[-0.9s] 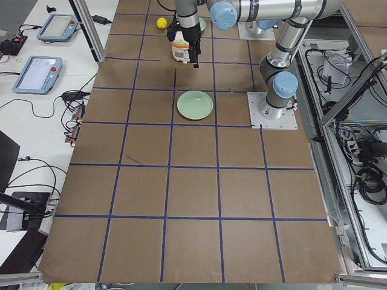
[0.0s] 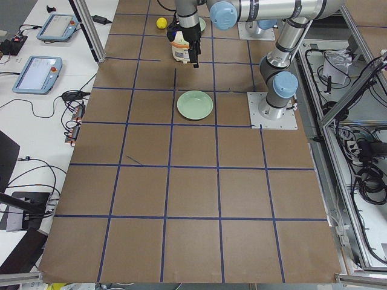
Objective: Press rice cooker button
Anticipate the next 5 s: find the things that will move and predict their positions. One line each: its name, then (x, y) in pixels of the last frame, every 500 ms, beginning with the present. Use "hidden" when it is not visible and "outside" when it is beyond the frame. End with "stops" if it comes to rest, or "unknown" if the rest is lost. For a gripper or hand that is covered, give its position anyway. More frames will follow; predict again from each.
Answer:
white rice cooker lid: (183, 33) (183, 33) (183, 33) (183, 33) (183, 33) (183, 33) (183, 33) (182, 27) (181, 18) stops

